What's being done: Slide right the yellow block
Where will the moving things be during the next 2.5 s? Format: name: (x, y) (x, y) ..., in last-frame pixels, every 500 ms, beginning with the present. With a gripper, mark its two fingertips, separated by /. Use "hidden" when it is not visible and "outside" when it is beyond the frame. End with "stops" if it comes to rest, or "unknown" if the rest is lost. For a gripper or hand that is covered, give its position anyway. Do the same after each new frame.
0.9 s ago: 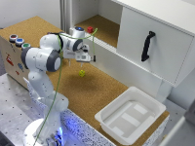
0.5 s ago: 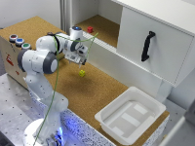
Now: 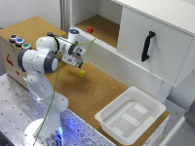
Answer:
yellow block: (82, 73) (82, 73) (82, 73) (83, 74) (91, 79) (98, 82)
gripper: (79, 64)/(70, 60) (78, 66)/(69, 63) (77, 66)/(75, 65) (81, 68)/(81, 68) (90, 73)/(90, 73) (98, 76)/(98, 76)

